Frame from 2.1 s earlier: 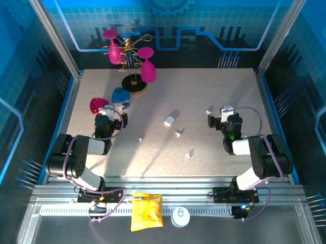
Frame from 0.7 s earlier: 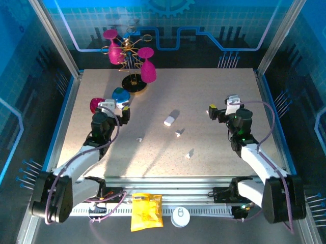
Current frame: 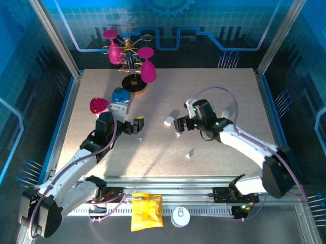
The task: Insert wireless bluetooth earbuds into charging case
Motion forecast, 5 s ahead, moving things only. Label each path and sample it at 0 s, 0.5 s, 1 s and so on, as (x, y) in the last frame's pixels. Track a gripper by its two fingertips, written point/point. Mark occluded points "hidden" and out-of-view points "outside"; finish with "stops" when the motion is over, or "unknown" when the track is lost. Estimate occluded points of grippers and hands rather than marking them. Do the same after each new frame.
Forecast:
white earbud charging case: (169, 121) (169, 121) hidden hidden hidden hidden hidden hidden (160, 124) (160, 121) (158, 121)
robot's left gripper: (124, 111)/(141, 117) (122, 114)/(140, 119) (122, 115)/(139, 120) (122, 116)/(140, 120) (122, 118)/(139, 122) (122, 119)/(139, 123) (122, 120)/(139, 124) (122, 120)/(139, 124) (123, 120)/(140, 124) (139, 118)/(150, 122) (149, 118)/(154, 119)
robot's right gripper: (179, 120)/(195, 115) (163, 115)/(179, 114) (165, 118)/(178, 120) (166, 120)/(175, 121) (160, 124)/(168, 121) (162, 133)/(172, 126) (160, 128)/(171, 123) (161, 130)/(169, 126) (164, 130)/(170, 126) (166, 124)/(170, 118) (163, 124)/(166, 118)

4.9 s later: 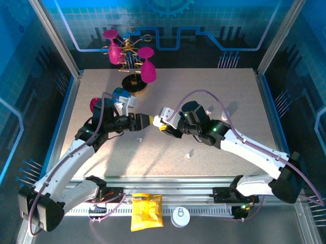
white earbud charging case: (158, 121) (156, 120) (156, 121) (156, 121) (155, 121) (155, 121) (155, 121) (155, 120) (155, 117) (154, 114) (154, 113)
robot's right gripper: (164, 124)/(167, 118) (160, 123)/(164, 117) (158, 122)/(161, 116) (158, 121)/(162, 114) (161, 128)/(167, 112) (162, 123)/(168, 111) (162, 118)/(169, 108) (165, 116)/(172, 105) (185, 108)/(197, 105) (189, 134)/(201, 136) (185, 150)/(194, 150)

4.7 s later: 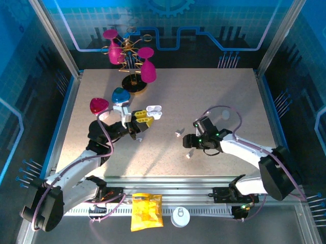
white earbud charging case: (154, 113) (154, 114) (154, 115) (153, 116) (153, 116) (153, 116) (152, 117) (153, 118) (155, 121) (156, 124) (157, 123)
white wireless earbud: (178, 134) hidden hidden (178, 134) hidden hidden hidden (176, 126) (168, 122) (154, 124) hidden
robot's left gripper: (151, 113)/(152, 116) (151, 114)/(152, 117) (151, 115)/(152, 118) (151, 116)/(152, 119) (151, 116)/(152, 119) (150, 117)/(152, 120) (149, 118)/(151, 121) (150, 119)/(151, 121) (152, 121)/(154, 124) (154, 124)/(155, 127) (154, 124)/(155, 126)
robot's right gripper: (187, 142)/(199, 143) (185, 151)/(194, 151) (180, 146)/(190, 146) (180, 129)/(187, 131) (180, 131)/(185, 134) (180, 132)/(183, 133) (179, 132)/(182, 132) (183, 123)/(186, 122) (173, 119)/(175, 117) (162, 118)/(163, 116) (160, 120)/(161, 117)

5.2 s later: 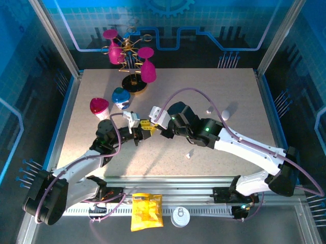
white earbud charging case: (157, 123) hidden (158, 122) (158, 121) (158, 121) (158, 121) (148, 113) (144, 115) stops
white wireless earbud: hidden hidden (155, 123) (155, 122) (155, 122) (155, 122) (145, 114) (142, 117) stops
robot's left gripper: (155, 123)/(156, 126) (155, 124)/(156, 126) (155, 123)/(156, 125) (155, 122)/(156, 125) (155, 122)/(156, 124) (155, 121)/(156, 124) (144, 114)/(146, 117) (140, 117)/(141, 119) stops
robot's right gripper: (158, 120)/(160, 118) (157, 123)/(159, 118) (159, 120)/(167, 110) (159, 120)/(166, 113) (172, 113)/(182, 106) (192, 116)/(203, 116) (170, 133)/(179, 132) (144, 135)/(150, 134) (141, 139)/(146, 138) stops

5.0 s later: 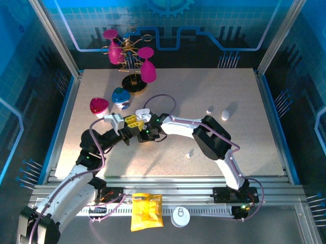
white earbud charging case: (143, 115) (145, 116) (149, 118) (154, 122) (156, 124) stops
white wireless earbud: (141, 117) (142, 118) (147, 120) (152, 123) (154, 125) stops
white wireless earbud: hidden (155, 137) (168, 135) (170, 130) (168, 128) (165, 128) (161, 128) stops
robot's left gripper: (140, 117)/(142, 120) (141, 117)/(143, 120) (146, 119)/(148, 122) (151, 122)/(153, 125) (154, 126)/(155, 129) stops
robot's right gripper: (143, 139)/(146, 138) (157, 138)/(160, 137) (174, 136)/(177, 135) (176, 130)/(179, 130) (173, 127)/(176, 126) (168, 129)/(172, 128) (167, 128)/(171, 127) (167, 129)/(170, 128) (167, 129)/(170, 127) stops

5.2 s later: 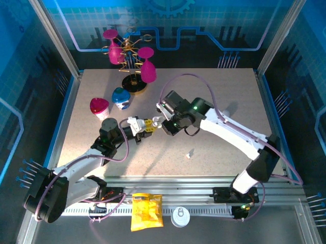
white earbud charging case: (157, 122) (154, 120) (153, 121) (153, 122) (153, 123) (153, 124) (154, 124) (159, 127) (164, 126) stops
white wireless earbud: (155, 124) (151, 122) (151, 123) (150, 124) (150, 125) (151, 125) (151, 125) (157, 128) (162, 126) stops
white wireless earbud: (162, 127) hidden hidden hidden (189, 141) (189, 140) (188, 140) (188, 135) hidden hidden hidden
robot's left gripper: (155, 123)/(156, 126) (151, 121)/(153, 124) (149, 123)/(151, 126) (150, 124)/(151, 127) (150, 124)/(151, 127) (150, 124)/(152, 127) (150, 125)/(152, 128) (157, 127)/(158, 130) (162, 126)/(164, 129) stops
robot's right gripper: (169, 127)/(173, 125) (192, 139)/(196, 138) (190, 144)/(197, 143) (191, 138)/(198, 137) (193, 137)/(199, 138) (191, 138)/(195, 139) (191, 138)/(194, 138) (193, 132)/(196, 132) (184, 124)/(188, 124) (177, 121)/(180, 120) (175, 120)/(178, 120)

